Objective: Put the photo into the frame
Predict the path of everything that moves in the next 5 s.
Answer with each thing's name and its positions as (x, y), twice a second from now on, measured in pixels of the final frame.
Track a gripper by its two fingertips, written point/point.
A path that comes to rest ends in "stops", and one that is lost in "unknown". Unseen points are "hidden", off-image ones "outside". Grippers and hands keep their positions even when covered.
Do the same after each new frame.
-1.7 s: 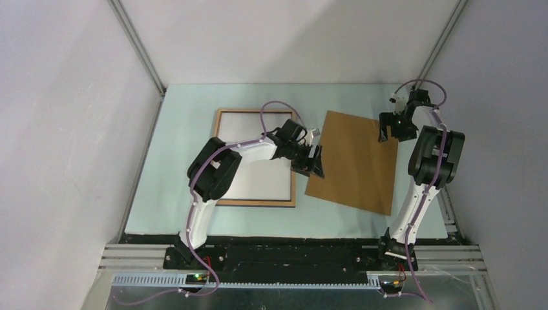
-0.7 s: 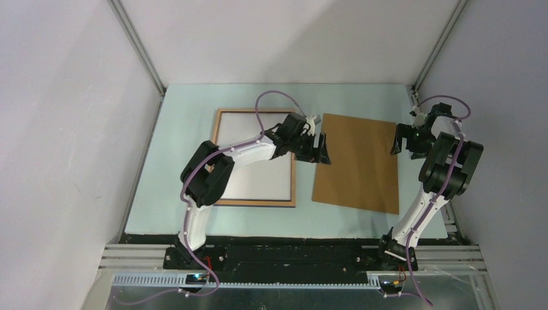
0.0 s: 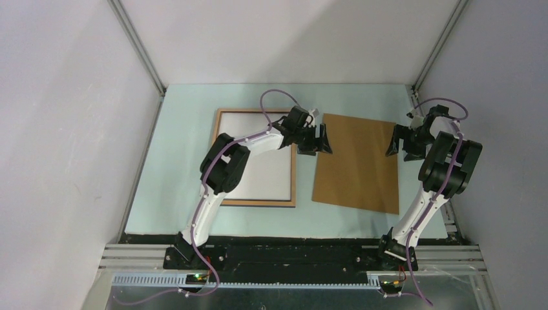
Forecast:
brown backing board: (357, 163) (356, 164) (351, 162) (346, 155) (340, 151) (334, 149) (328, 147) (317, 143) (312, 141) (309, 140) (299, 140)
robot's left gripper: (316, 154)/(332, 152) (316, 158)/(332, 155) (311, 160)/(327, 157) (306, 160)/(322, 157) (308, 159)/(324, 157) (312, 157)/(326, 155) (312, 153)/(326, 149) (305, 138)/(318, 134) (291, 112)/(302, 106) (292, 105)/(304, 97) (296, 106)/(308, 98)
robot's right gripper: (386, 155)/(403, 159) (380, 152)/(394, 158) (377, 148)/(389, 155) (372, 131)/(384, 136) (359, 123)/(370, 126) (354, 122)/(363, 124) (345, 116)/(354, 118) (323, 116)/(330, 118) (314, 115)/(321, 116) (308, 115)/(314, 116) (299, 118)/(305, 118)

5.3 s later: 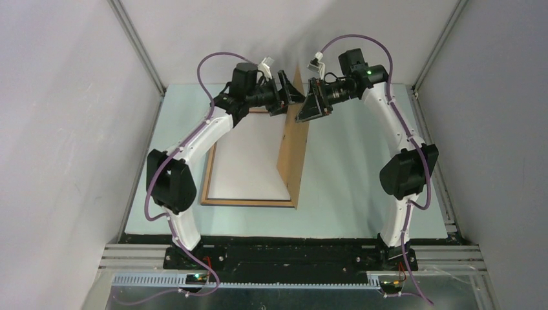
brown backing board: (293, 140) (290, 141) (286, 142) (281, 143) (279, 144) (278, 145) (279, 146) (280, 145) (281, 145) (277, 142) (261, 130)
robot's left gripper: (294, 108)/(307, 100) (290, 111)/(304, 104) (282, 113)/(297, 109) (274, 117)/(288, 115) (269, 121)/(280, 120) (267, 124)/(274, 123) (265, 124)/(270, 124) (267, 126)/(270, 125) (273, 125)/(273, 125) (265, 124)/(265, 124) (240, 117)/(240, 117)
robot's right gripper: (296, 120)/(301, 120) (319, 123)/(326, 126) (332, 133)/(340, 137) (331, 139)/(340, 143) (331, 144)/(340, 148) (331, 145)/(340, 148) (331, 145)/(341, 148) (332, 144)/(342, 148) stops

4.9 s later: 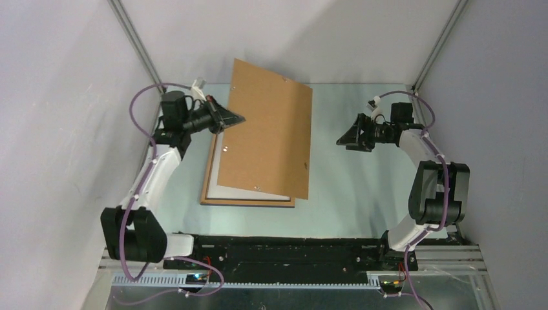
brown backing board: (265, 131) (237, 131) (225, 138) (224, 141) (223, 142) (223, 142) (223, 144) (228, 134) (250, 125) (271, 128) (281, 133)
wooden picture frame with white insert: (253, 158) (253, 158) (253, 158) (253, 158) (253, 158) (253, 158) (260, 157) (275, 157) (288, 158) stops
robot's left gripper: (244, 118)/(244, 118) (210, 123)/(210, 123) (203, 129)/(203, 129) (203, 135)/(203, 135) (203, 135)/(203, 135) (203, 135)/(203, 135) (204, 135)/(204, 135) (203, 123)/(203, 123) (227, 117)/(227, 117) (247, 116)/(247, 116) (259, 122)/(259, 122)
robot's right gripper: (337, 142)/(345, 147) (309, 147)/(322, 145) (294, 145)/(309, 142) (290, 144)/(305, 141) (287, 153)/(300, 149) (290, 152)/(298, 150) (296, 149)/(300, 149) (312, 147)/(316, 147) (330, 151)/(335, 152) (339, 139)/(353, 143) (357, 138)/(368, 143)

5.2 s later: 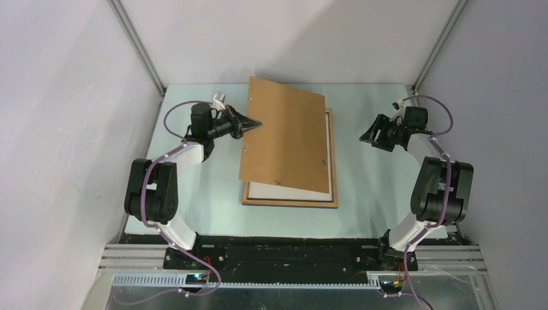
brown backing board: (285, 136) (289, 144) (290, 146) (290, 148) (290, 149) (292, 147) (292, 146) (292, 146) (293, 147) (294, 149) (294, 152)
robot's left gripper: (261, 123)/(261, 123) (265, 130)/(265, 130) (267, 131)/(267, 131) (268, 135)/(268, 135) (269, 135)/(269, 135) (271, 132)/(271, 132) (271, 132)/(271, 132) (271, 132)/(271, 132) (274, 133)/(274, 133) (274, 135)/(274, 135) (271, 144)/(277, 134)

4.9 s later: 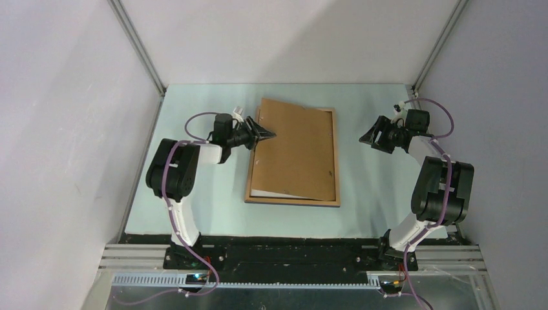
brown backing board: (295, 151) (294, 153) (294, 154) (294, 155) (294, 155) (294, 156) (294, 156) (294, 156) (294, 156) (292, 163) (291, 168)
wooden picture frame with white insert: (294, 157) (294, 157) (294, 157) (294, 157) (294, 157) (294, 157) (294, 157) (294, 157) (294, 157) (292, 164) (291, 169)
robot's left gripper: (272, 141)/(276, 134) (268, 147)/(278, 135) (261, 151)/(275, 141) (256, 152)/(273, 144) (254, 151)/(273, 145) (248, 145)/(268, 141) (245, 141)/(263, 141) (249, 149)/(259, 150) (253, 151)/(255, 151) (252, 157)/(252, 157) (252, 162)/(252, 162)
robot's right gripper: (361, 139)/(372, 145) (361, 139)/(372, 145) (361, 139)/(372, 145) (361, 139)/(372, 145) (361, 139)/(372, 145) (361, 139)/(372, 145) (356, 138)/(367, 143) (356, 138)/(366, 143) (355, 138)/(366, 143) (343, 141)/(355, 143) (327, 152)/(339, 151)

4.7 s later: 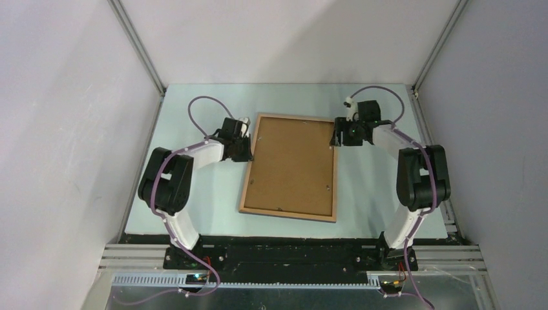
robot's right gripper: (331, 144)/(343, 144) (328, 152)/(340, 151) (329, 150)/(338, 149) (333, 149)/(337, 149) (329, 150)/(340, 149) (331, 165)/(342, 165) (334, 169)/(338, 168) (334, 153)/(337, 153) (331, 142)/(345, 141) (331, 168)/(346, 165) (328, 178)/(341, 174)

